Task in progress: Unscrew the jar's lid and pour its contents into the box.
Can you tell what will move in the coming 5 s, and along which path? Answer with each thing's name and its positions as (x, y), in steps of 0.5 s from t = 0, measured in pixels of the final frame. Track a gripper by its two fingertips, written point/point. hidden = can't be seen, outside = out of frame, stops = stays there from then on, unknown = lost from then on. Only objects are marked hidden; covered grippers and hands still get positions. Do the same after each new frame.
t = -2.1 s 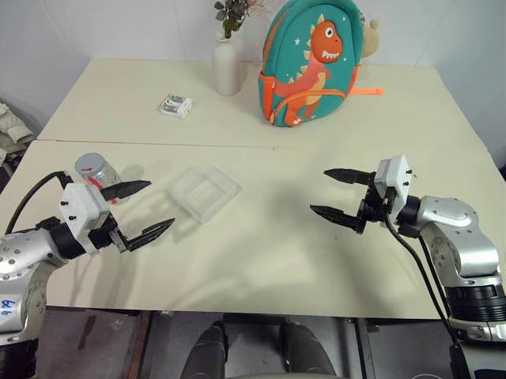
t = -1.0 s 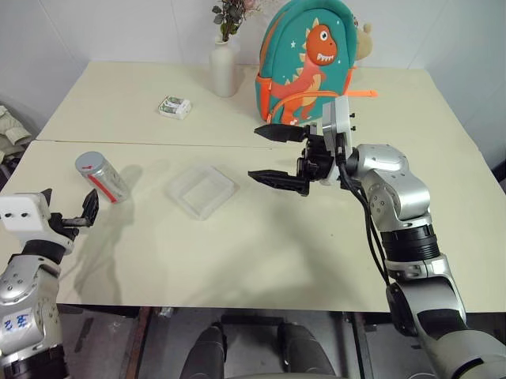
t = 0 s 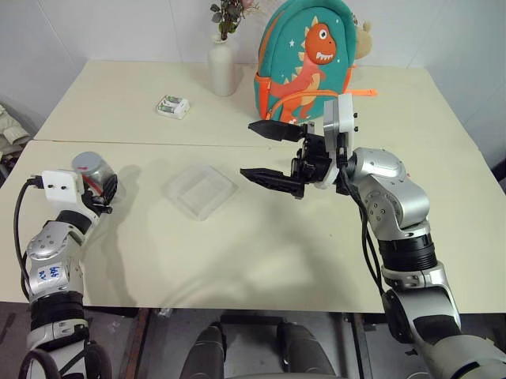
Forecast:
silver can-shaped jar with red stripe: (100, 178) (115, 176) (194, 191) (216, 193) (223, 201) (238, 217) (227, 212) (219, 204) (219, 200) (218, 198) (217, 195)
gray round lid with red mark: (87, 163) (105, 161) (188, 171) (210, 172) (219, 181) (236, 199) (224, 192) (216, 184) (216, 180) (216, 177) (216, 174)
left gripper: (84, 171)/(115, 174) (104, 171)/(132, 175) (189, 179)/(208, 199) (213, 181)/(228, 202) (225, 187)/(238, 209) (240, 202)/(251, 230) (230, 199)/(242, 223) (221, 192)/(234, 213) (221, 188)/(234, 209) (220, 186)/(231, 207) (219, 183)/(231, 203)
right gripper: (247, 126)/(240, 171) (251, 133)/(242, 175) (213, 151)/(204, 193) (200, 154)/(189, 189) (203, 167)/(202, 194) (212, 189)/(226, 220) (212, 166)/(227, 209) (196, 154)/(204, 202) (191, 154)/(192, 197) (215, 150)/(215, 190) (224, 147)/(224, 186)

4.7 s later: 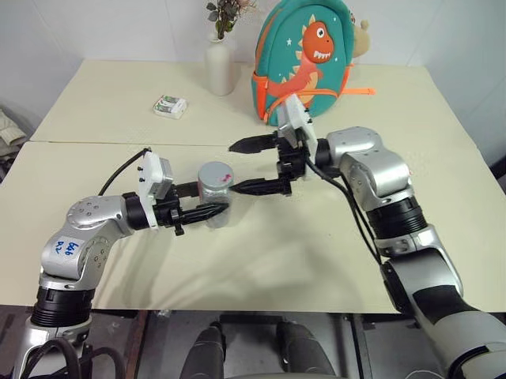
right gripper: (229, 149)/(229, 188) (220, 146)/(221, 185) (209, 146)/(209, 187) (202, 148)/(202, 188) (240, 139)/(239, 174) (227, 141)/(232, 181) (223, 141)/(230, 182) (225, 139)/(230, 178) (228, 138)/(231, 174) (228, 138)/(230, 174) (218, 143)/(219, 179)

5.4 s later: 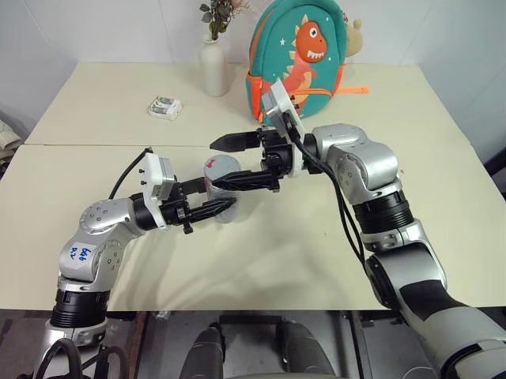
silver can-shaped jar with red stripe: (224, 191) (224, 191) (224, 191) (223, 191) (222, 189) (209, 182) (186, 177) (156, 173) (129, 166) (142, 150) (160, 136)
gray round lid with red mark: (222, 169) (222, 169) (222, 169) (222, 145) (225, 96) (275, 157) (296, 183) (297, 187) (298, 189) (296, 189) (294, 188)
left gripper: (224, 180)/(237, 199) (224, 180)/(237, 199) (224, 179)/(237, 198) (223, 178)/(237, 198) (222, 177)/(236, 197) (207, 171)/(224, 188) (183, 167)/(202, 182) (152, 163)/(173, 176) (120, 156)/(146, 167) (138, 142)/(160, 149) (158, 129)/(177, 134)
right gripper: (210, 146)/(211, 182) (214, 148)/(218, 184) (213, 149)/(219, 185) (210, 129)/(213, 158) (217, 83)/(218, 103) (271, 146)/(264, 162) (289, 161)/(280, 181) (282, 144)/(277, 175) (274, 139)/(274, 176) (270, 139)/(265, 173) (265, 139)/(257, 171)

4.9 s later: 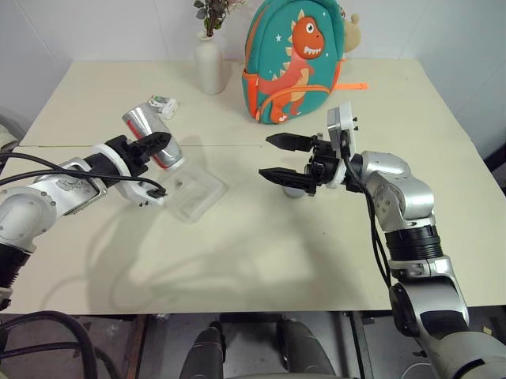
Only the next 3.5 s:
silver can-shaped jar with red stripe: (153, 137) (142, 136) (66, 146) (63, 168) (95, 175) (100, 182) stops
small brown pellet: hidden (193, 190) (198, 197) stops
left gripper: (153, 130)/(171, 135) (135, 131)/(159, 135) (49, 142)/(80, 143) (44, 159)/(76, 160) (77, 173)/(107, 171) (76, 196)/(112, 198) (87, 207)/(121, 226) (140, 182)/(162, 223)
right gripper: (266, 139)/(259, 171) (266, 141)/(257, 172) (270, 144)/(261, 174) (259, 153)/(253, 188) (256, 154)/(251, 190) (259, 156)/(254, 193) (276, 167)/(274, 205) (289, 171)/(289, 212)

